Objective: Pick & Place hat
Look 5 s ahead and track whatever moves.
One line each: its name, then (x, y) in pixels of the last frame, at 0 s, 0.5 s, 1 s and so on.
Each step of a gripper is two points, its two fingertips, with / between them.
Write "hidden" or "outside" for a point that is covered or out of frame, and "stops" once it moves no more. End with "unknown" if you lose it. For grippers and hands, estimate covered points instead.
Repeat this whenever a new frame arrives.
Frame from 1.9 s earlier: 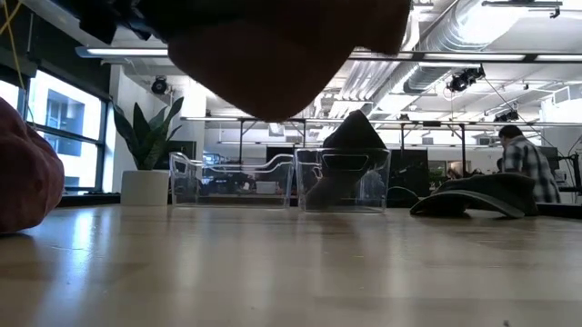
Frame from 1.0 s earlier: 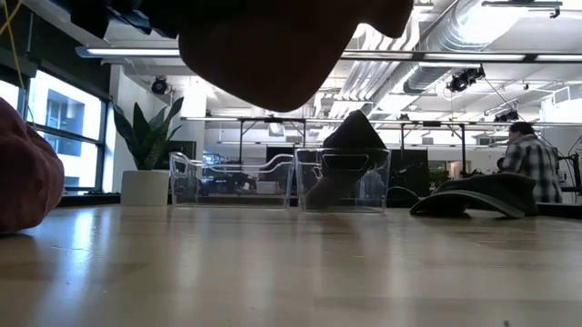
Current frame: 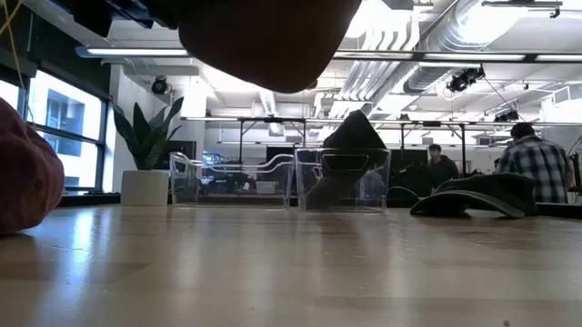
robot's left gripper: outside outside outside outside outside outside (243, 5)/(243, 5) (252, 7)/(252, 7) (253, 1)/(253, 2) (257, 9)/(257, 9) (260, 0)/(260, 1)

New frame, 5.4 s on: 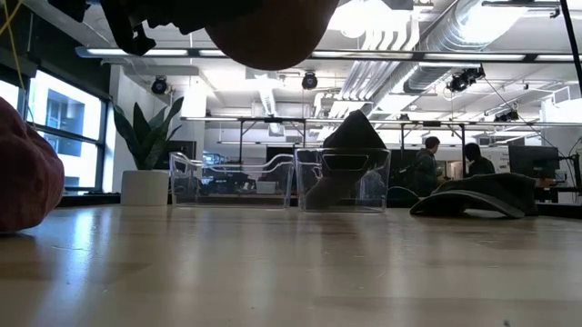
maroon baseball cap: (271, 31) (270, 30) (270, 30) (269, 29) (270, 28) (270, 27) (272, 37) (275, 50) (275, 62) (269, 69) (259, 71)
robot's left gripper: (260, 2)/(259, 2) outside outside outside outside outside (247, 31)/(234, 32) outside outside outside outside

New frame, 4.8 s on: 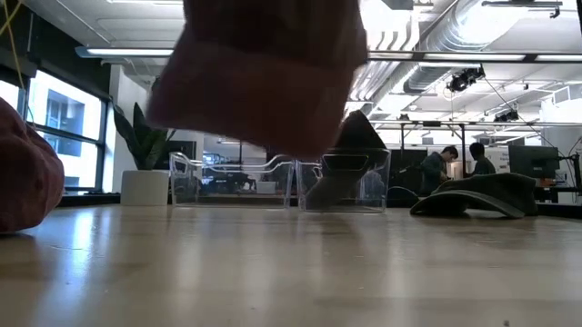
maroon baseball cap: (264, 73) (251, 69) (267, 87) (284, 105) (300, 123) (283, 140) (280, 145) (279, 145) (263, 152) (269, 142) (281, 129)
robot's left gripper: outside outside outside outside outside (241, 40)/(224, 28) (255, 3)/(254, 1) (249, 1)/(249, 0) outside outside outside
robot's right gripper: outside outside/(308, 8) outside outside (346, 6)/(345, 7) (363, 52)/(347, 81) outside/(307, 18) outside/(308, 15) (408, 26)/(364, 92) outside/(309, 5) outside

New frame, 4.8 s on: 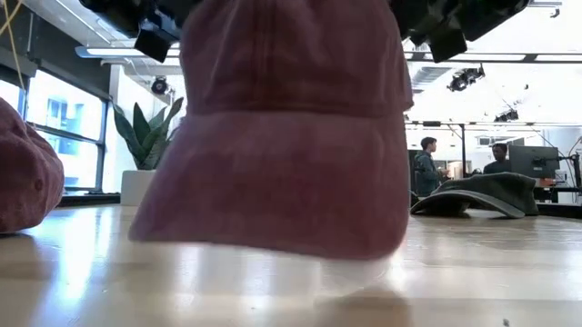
maroon baseball cap: (284, 130) (277, 128) (271, 126) (274, 128) (291, 132) (293, 134) (280, 134) (264, 127) (246, 77) (229, 98) (235, 142)
robot's left gripper: outside outside (223, 17)/outside outside outside outside (298, 8)/outside outside (243, 3)/(243, 3) (244, 50)/(243, 50) (245, 107)/(245, 107)
robot's right gripper: outside/(327, 5) outside outside outside outside outside (329, 9)/(325, 15) outside/(353, 7) (385, 4)/(375, 22) (361, 26)/(356, 39) (358, 25)/(353, 38)

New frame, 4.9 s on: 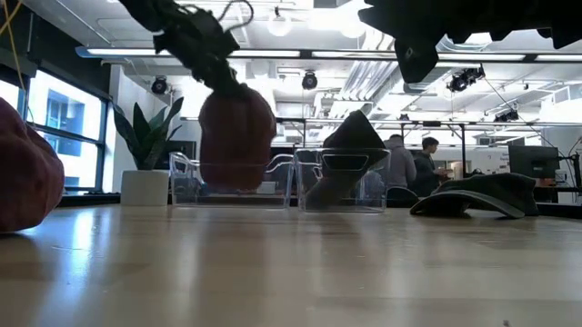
maroon baseball cap: (236, 139) (231, 151) (226, 162) (236, 165) (239, 166) stops
robot's left gripper: (246, 98)/(246, 98) (242, 111)/(242, 111) (245, 124)/(245, 124) (248, 131)/(248, 131) (251, 133)/(249, 130) (242, 126)/(247, 125) (252, 87)/(255, 84) (286, 37)/(285, 30) (289, 69)/(290, 62) (284, 90)/(285, 85) (284, 90)/(285, 84)
robot's right gripper: (358, 25)/(353, 38) (358, 26)/(353, 38) (358, 24)/(353, 37) (357, 24)/(353, 37) (357, 24)/(352, 37) (357, 24)/(353, 37) (358, 24)/(353, 37) outside (486, 159)/(487, 158) (443, 208)/(446, 192) (445, 198)/(446, 193)

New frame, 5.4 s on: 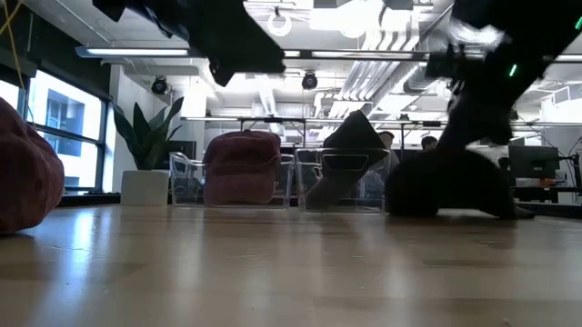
dark baseball cap: (452, 183) (423, 125) (314, 80) (317, 70) (318, 65) (315, 62) (304, 56) (292, 49) (292, 32) (310, 48) (291, 41)
robot's left gripper: (281, 68)/(281, 57) outside outside outside (260, 22)/outside (266, 15)/outside (280, 12)/outside outside (261, 51)/(261, 50) (252, 53)/(252, 53) (253, 43)/(253, 43)
robot's right gripper: (431, 169)/(431, 168) outside outside outside (321, 5)/(321, 4) outside outside outside outside outside outside

